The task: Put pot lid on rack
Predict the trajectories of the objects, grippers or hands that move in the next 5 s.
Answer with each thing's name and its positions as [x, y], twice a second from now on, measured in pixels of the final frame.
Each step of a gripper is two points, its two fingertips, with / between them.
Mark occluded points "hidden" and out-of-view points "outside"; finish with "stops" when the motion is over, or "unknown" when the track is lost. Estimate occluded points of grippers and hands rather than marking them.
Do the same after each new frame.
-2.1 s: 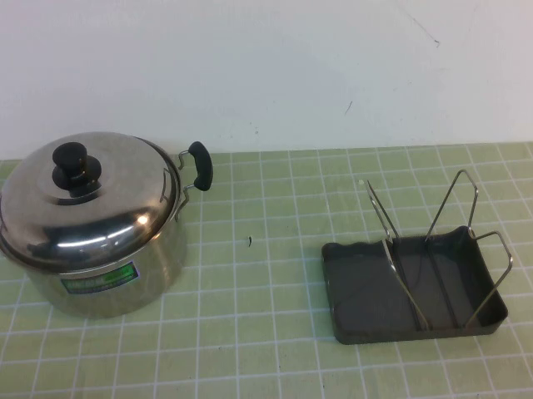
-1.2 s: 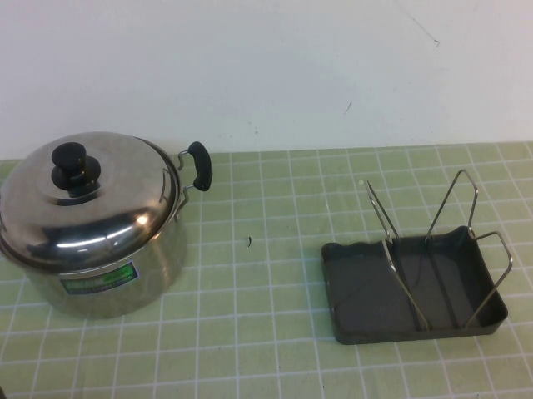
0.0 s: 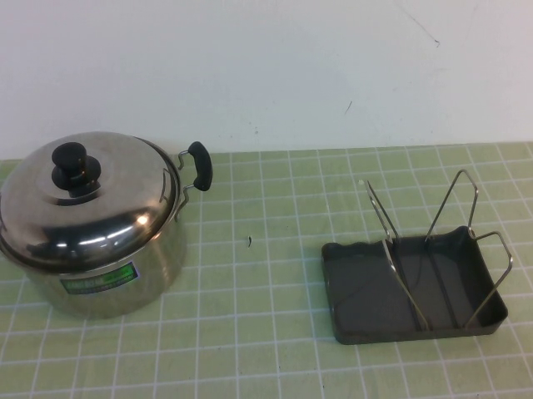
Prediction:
steel pot lid with black knob: [88, 201] [88, 201] [89, 169] [89, 137] [134, 145] [183, 221] [196, 222] [199, 204] [202, 186] [205, 172] [208, 154]
robot's left gripper: outside [12, 137]/[74, 135] [74, 152]/[116, 149] [70, 102]/[98, 103] [133, 86]/[156, 98] [179, 140]/[197, 160] [149, 79]/[161, 77] [172, 109]/[182, 104] [172, 109]/[181, 102] [172, 109]/[181, 102] [165, 105]/[175, 98]
robot's right gripper: outside outside outside outside outside outside outside [439, 201]/[445, 202] [362, 136]/[365, 153] [273, 136]/[282, 152] [219, 102]/[225, 109]

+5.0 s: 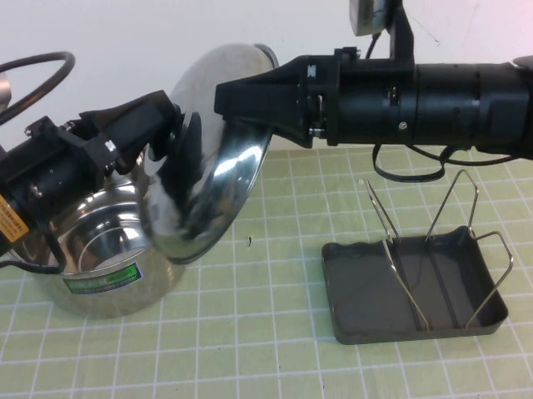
steel pot lid with black knob: [208, 154] [212, 130] [259, 112] [402, 120] [416, 183] [413, 205] [431, 226] [438, 228] stops
robot's left gripper: [165, 105]/[175, 98] [161, 104]/[172, 93] [142, 101]/[159, 87] [56, 109]/[57, 108] [102, 139]/[103, 139] [111, 155]/[111, 155] [76, 141]/[76, 141] outside [2, 291]/[3, 291] [15, 306]/[15, 307] [15, 306]/[15, 306]
robot's right gripper: [219, 102]/[225, 109] [210, 120]/[211, 121] [250, 130]/[252, 129] [391, 175]/[395, 172] [393, 214]/[396, 212] [383, 235]/[391, 229] [431, 204]/[446, 188] outside outside outside outside

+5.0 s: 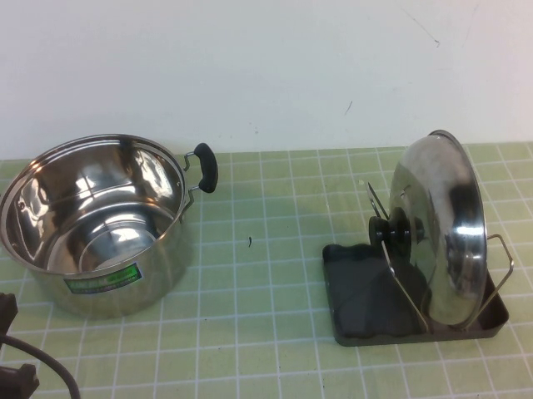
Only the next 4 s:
robot's left gripper: [15, 306]/[15, 306] [15, 306]/[15, 306] [15, 306]/[15, 306] [38, 308]/[38, 308] [12, 298]/[12, 298] outside outside outside outside

